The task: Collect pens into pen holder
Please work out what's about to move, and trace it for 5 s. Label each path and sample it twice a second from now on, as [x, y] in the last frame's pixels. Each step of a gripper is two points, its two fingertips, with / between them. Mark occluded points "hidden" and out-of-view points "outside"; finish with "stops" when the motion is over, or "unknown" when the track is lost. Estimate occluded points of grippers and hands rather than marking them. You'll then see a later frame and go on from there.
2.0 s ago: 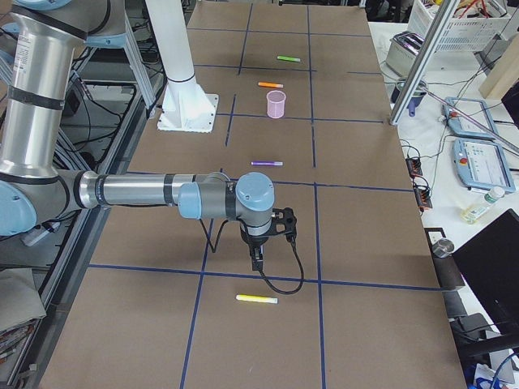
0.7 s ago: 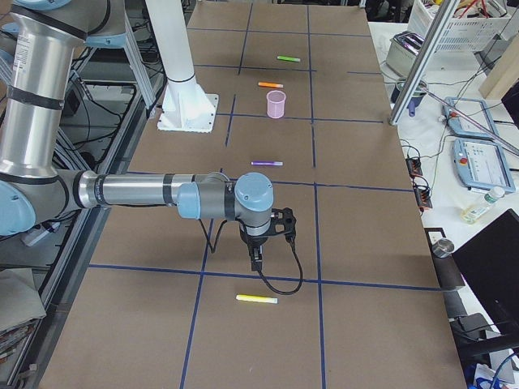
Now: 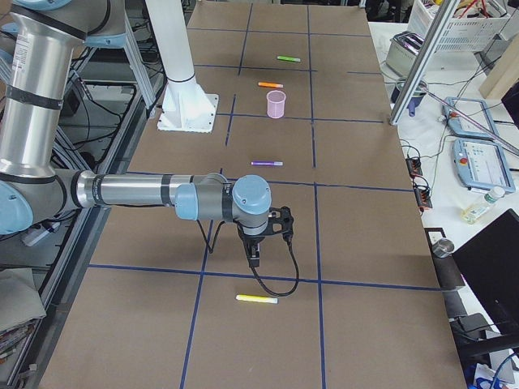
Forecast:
green pen: [289, 58] [289, 58] [289, 58] [289, 58] [289, 58] [289, 58] [289, 59] [291, 59] [293, 60] [290, 69] [284, 79]
robot's left gripper: [284, 1]/[281, 6] [285, 19]/[281, 23] [290, 37]/[286, 43] [290, 51]/[287, 58] [291, 55]/[288, 63] [291, 57]/[288, 64] [290, 60]/[288, 64] [290, 62]/[290, 63] [295, 62]/[294, 64] [291, 74]/[290, 75] [287, 82]/[285, 84]
robot's right gripper: [252, 233]/[254, 261] [248, 231]/[250, 259] [249, 228]/[251, 256] [249, 226]/[252, 254] [249, 223]/[252, 251] stops

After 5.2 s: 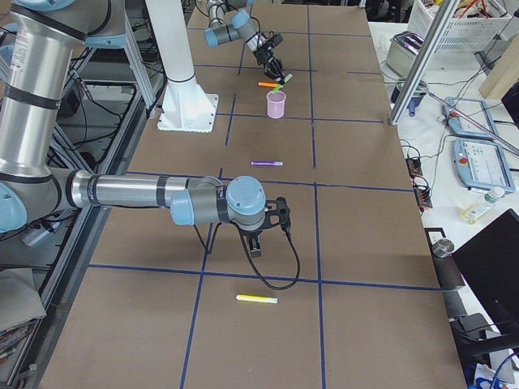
green pen: [281, 83] [280, 89] [279, 95] [277, 100] stops
yellow pen: [256, 299] [256, 299] [256, 299] [256, 299] [256, 299] [256, 299] [256, 299] [256, 299] [257, 300] [269, 267] [282, 231]
robot's left gripper: [285, 84]/[283, 85] [284, 87]/[281, 91] [282, 83]/[274, 89] [282, 72]/[274, 76] [284, 50]/[279, 53] [284, 46]/[278, 49] stops
robot's right gripper: [251, 222]/[255, 249] [251, 222]/[256, 249] [250, 224]/[254, 251] [251, 240]/[253, 267] [258, 271]/[260, 298] [263, 280]/[263, 307] [262, 284]/[262, 311] [259, 290]/[260, 308] [260, 296]/[260, 301] [268, 282]/[268, 287] [284, 233]/[285, 238]

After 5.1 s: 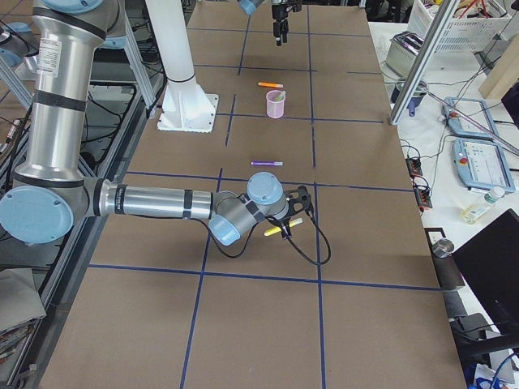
yellow pen: [283, 227] [282, 186] [283, 148] [285, 119] [281, 86] [279, 89] [278, 94] [277, 99] [277, 100] hidden hidden
robot's left gripper: [284, 45]/[278, 48] [284, 46]/[278, 48] [284, 46]/[278, 49] [284, 47]/[279, 50] [284, 48]/[279, 51] [286, 48]/[280, 52] [286, 48]/[281, 52] [287, 52]/[282, 56] [285, 70]/[280, 74] [280, 78]/[276, 86] [276, 80]/[273, 88]
robot's right gripper: [285, 228]/[287, 233] [285, 188]/[287, 192] [284, 142]/[286, 145] [289, 112]/[290, 116] [284, 84]/[285, 87] [286, 85]/[287, 88] [285, 87]/[286, 90] [282, 83]/[284, 92] [278, 79]/[283, 95] [280, 87]/[286, 102] [286, 100]/[292, 117]

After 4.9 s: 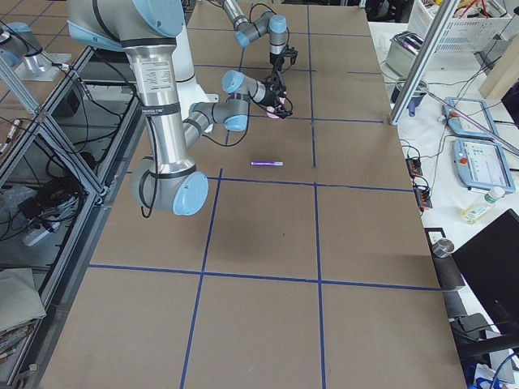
orange pen: hidden hidden hidden [272, 83] [276, 80] [280, 77] [281, 80] hidden hidden hidden [277, 100]
robot's left gripper: [277, 79]/[274, 88] [275, 83]/[273, 89] [274, 85]/[272, 89] [273, 87]/[272, 89] [278, 83]/[277, 85] [285, 78]/[284, 80] [283, 80]/[282, 81] [284, 86]/[283, 87] [284, 82]/[281, 84] [285, 71]/[280, 75] [290, 57]/[285, 65]
robot's right gripper: [285, 97]/[291, 113] [287, 109]/[293, 126] [289, 119]/[295, 138] [289, 120]/[294, 140] [289, 126]/[293, 146] [291, 131]/[293, 152] [291, 131]/[293, 152] [292, 133]/[294, 154] [292, 137]/[293, 157] [291, 146]/[291, 166] [280, 150]/[279, 169]

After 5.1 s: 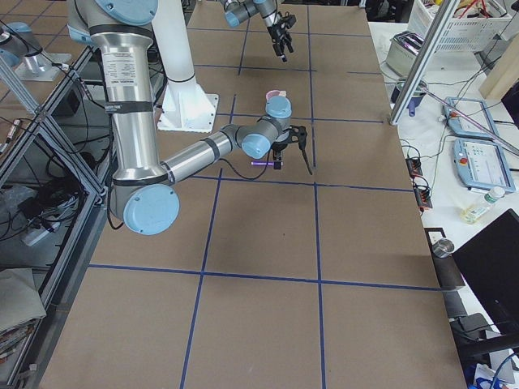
purple pen: [267, 163] [267, 163] [267, 163] [267, 163] [268, 157] [271, 138] [274, 119] [275, 107] [275, 99] [274, 91] [275, 94]
robot's right gripper: [278, 150]/[278, 169] [266, 153]/[266, 169] [266, 153]/[266, 166] [267, 157]/[267, 169] [268, 160]/[268, 170] [271, 158]/[271, 161] [276, 124]/[276, 127] [276, 95]/[276, 97] [277, 89]/[277, 92] stops

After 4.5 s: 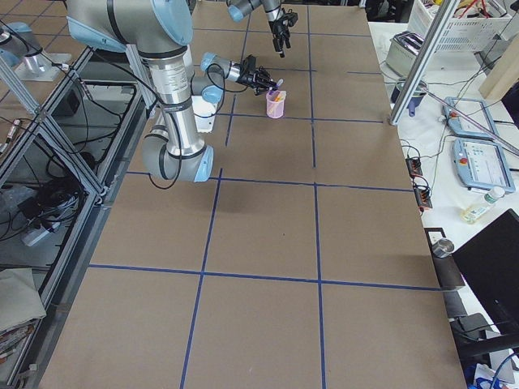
purple pen: [274, 90] [275, 94] [275, 98] [276, 101] hidden hidden [276, 101] stops
robot's left gripper: [288, 50]/[282, 59] [288, 50]/[282, 59] [288, 51]/[282, 59] [288, 52]/[282, 61] [287, 47]/[280, 57] [293, 30]/[286, 39] [295, 6]/[289, 15] outside/[284, 6] outside/[280, 4] stops
robot's right gripper: [277, 87]/[277, 90] [278, 85]/[278, 91] [277, 75]/[276, 92] [277, 80]/[277, 97] [280, 109]/[282, 124] [285, 145]/[290, 162] [288, 192]/[294, 214] [279, 234]/[285, 261] [273, 246]/[279, 274] [275, 244]/[279, 272] [272, 242]/[276, 270]

